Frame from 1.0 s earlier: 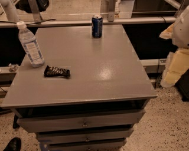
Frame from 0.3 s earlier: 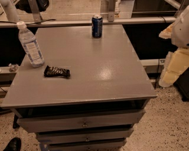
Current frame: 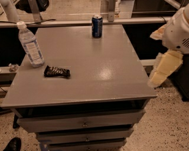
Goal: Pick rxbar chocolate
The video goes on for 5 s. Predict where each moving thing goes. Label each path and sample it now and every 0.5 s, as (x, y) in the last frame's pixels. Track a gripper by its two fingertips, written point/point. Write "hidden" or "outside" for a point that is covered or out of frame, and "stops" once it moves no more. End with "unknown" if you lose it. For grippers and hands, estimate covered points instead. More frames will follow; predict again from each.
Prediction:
black rxbar chocolate bar: (57, 72) (57, 72) (57, 72) (57, 72) (57, 72) (57, 72) (57, 72) (57, 72) (57, 72) (66, 63) (75, 54)
robot gripper: (151, 85)/(151, 36) (121, 85)/(128, 41) (95, 84)/(110, 45) (76, 83)/(95, 48) (60, 86)/(82, 54) (52, 85)/(74, 55) (48, 84)/(70, 57) (52, 80)/(69, 59) (55, 75)/(68, 59) (66, 65)/(76, 53) (77, 54)/(83, 46)

